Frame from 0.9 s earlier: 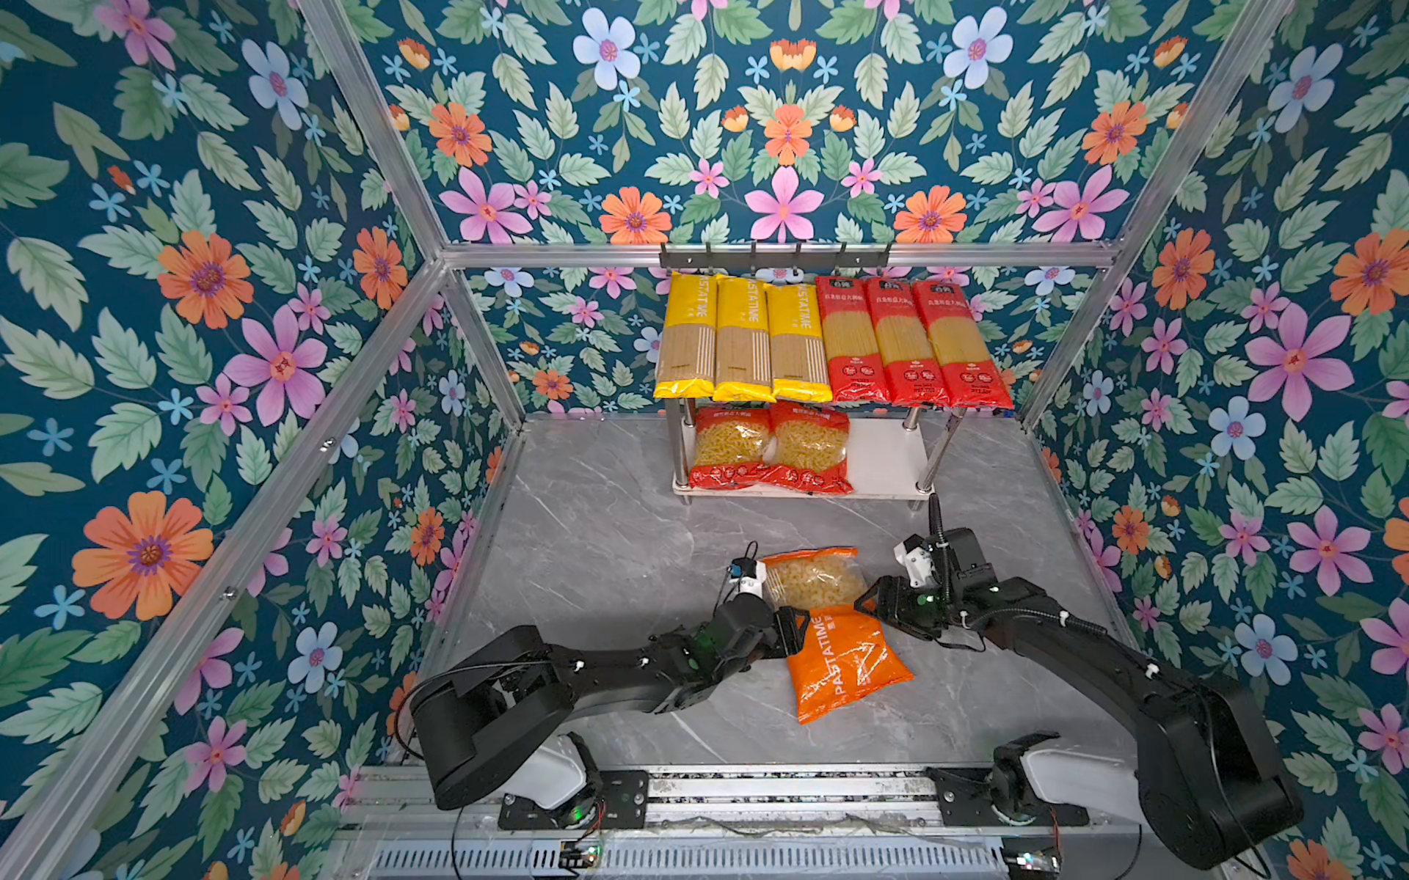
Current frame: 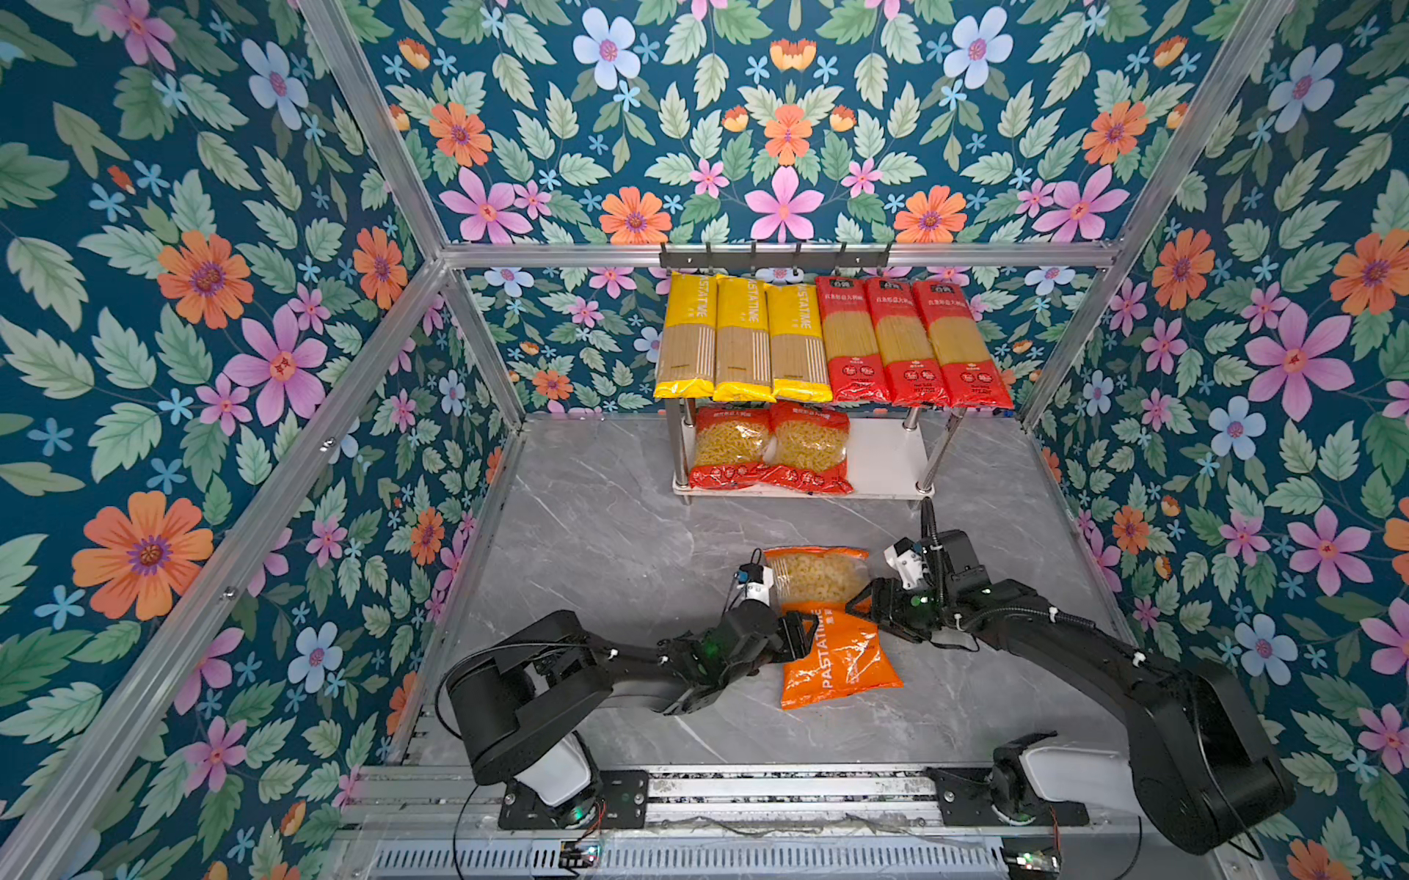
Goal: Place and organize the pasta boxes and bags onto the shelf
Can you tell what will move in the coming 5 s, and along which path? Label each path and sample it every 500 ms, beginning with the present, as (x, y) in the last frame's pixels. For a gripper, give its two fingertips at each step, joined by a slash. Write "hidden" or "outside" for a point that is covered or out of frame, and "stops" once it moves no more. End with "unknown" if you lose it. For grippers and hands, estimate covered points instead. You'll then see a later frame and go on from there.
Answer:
orange pasta bag: (828, 625) (825, 622) (831, 609) (851, 561) (869, 476) (874, 447) stops
robot's left gripper: (787, 625)/(816, 621) (788, 634)/(809, 630) (805, 622)/(811, 621) (837, 573)/(845, 575) (847, 465)/(856, 467) (848, 441)/(856, 443) (850, 440)/(858, 442) (861, 435)/(868, 436) (855, 442)/(872, 445) (819, 459)/(842, 465) (746, 499)/(772, 503)
robot's right gripper: (846, 609)/(870, 622) (830, 630)/(848, 636) (839, 621)/(842, 623) (870, 575)/(873, 576) (876, 468)/(880, 468) (873, 446)/(880, 447) (873, 458)/(900, 460) (891, 490)/(917, 495) (899, 505)/(924, 512) (891, 520)/(916, 528) (851, 506)/(874, 513)

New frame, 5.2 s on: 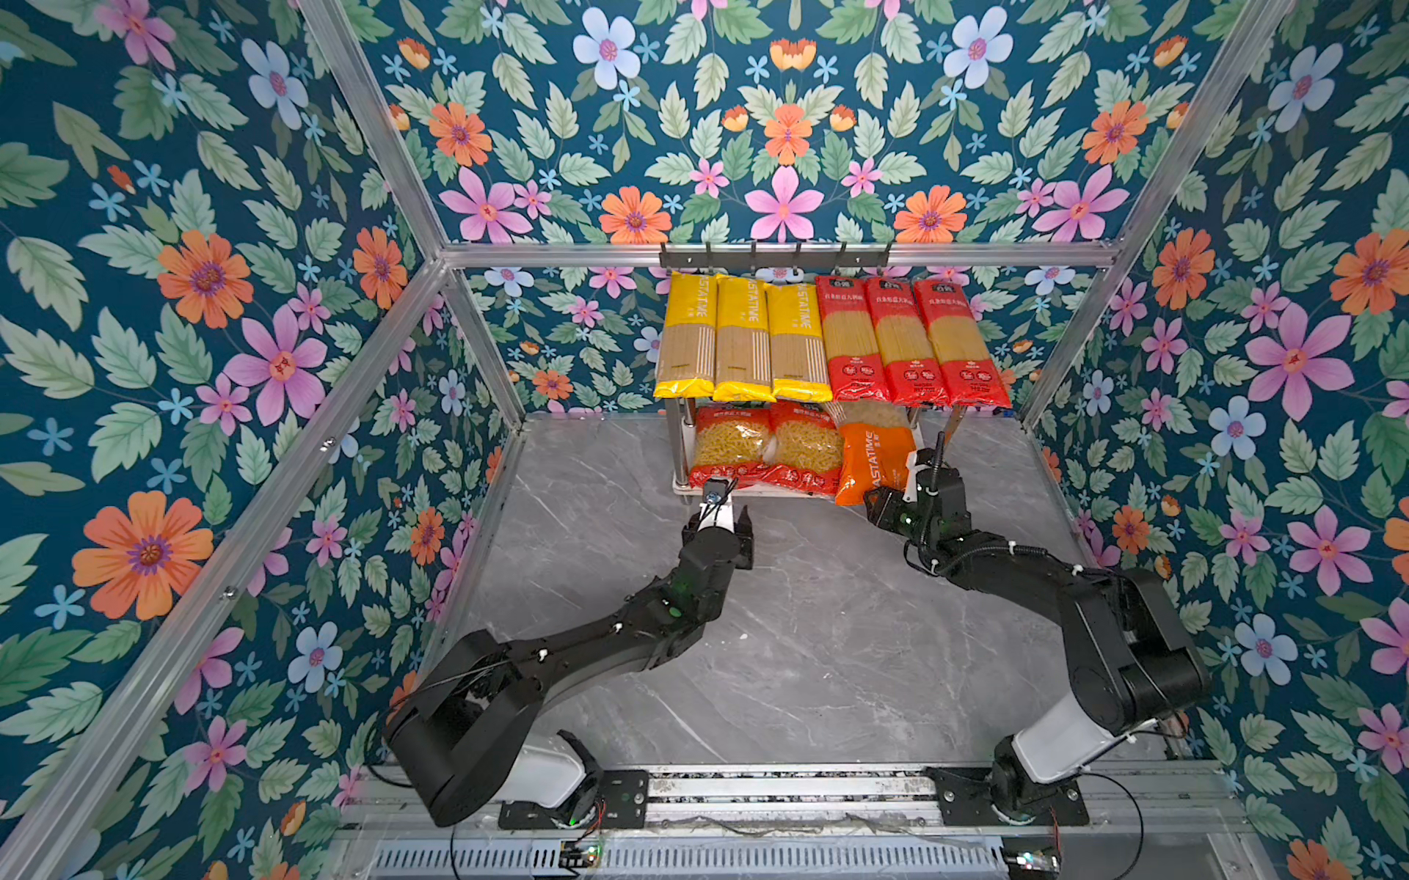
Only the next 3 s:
robot's left gripper: (719, 507)/(746, 510) (638, 542)/(677, 547) (551, 556)/(592, 546) (555, 541)/(597, 533) stops
robot's right gripper: (866, 495)/(889, 502) (937, 527)/(966, 535) (977, 553)/(1014, 565) (966, 547)/(1007, 558) (954, 537)/(1008, 549) stops

